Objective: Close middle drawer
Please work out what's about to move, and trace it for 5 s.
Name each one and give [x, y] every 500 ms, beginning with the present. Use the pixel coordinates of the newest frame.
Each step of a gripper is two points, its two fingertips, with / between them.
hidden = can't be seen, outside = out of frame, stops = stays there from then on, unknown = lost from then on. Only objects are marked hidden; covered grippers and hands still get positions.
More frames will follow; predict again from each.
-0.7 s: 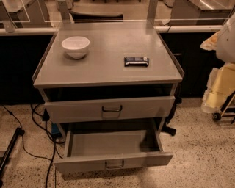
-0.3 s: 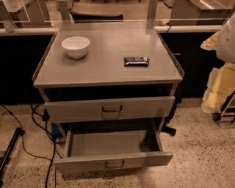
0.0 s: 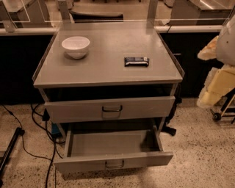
robot gripper: [199, 56]/[200, 105] [191, 93]/[193, 108] [188, 115]/[189, 120] [187, 130]/[188, 136] [187, 146]/[186, 152] [184, 154]/[184, 160] [181, 163]/[182, 168] [173, 165]/[174, 169] [166, 168]/[167, 171] [162, 169]/[163, 172] [161, 169]/[162, 171]

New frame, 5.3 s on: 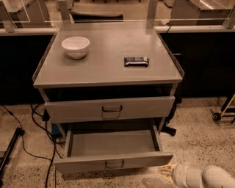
gray drawer with metal handle: [113, 147] [113, 147] [113, 147] [113, 147] [113, 144] [113, 141] [112, 138] [112, 135] [112, 132] stops
robot gripper: [159, 169]/[160, 171] [158, 169]/[159, 171] [155, 166]/[155, 169] [150, 163]/[151, 167] [147, 159]/[147, 162] [144, 154]/[144, 157] [141, 148]/[142, 151] [138, 143]/[139, 146] [135, 138]/[135, 141] [133, 138]/[133, 141] [135, 141]/[135, 144]

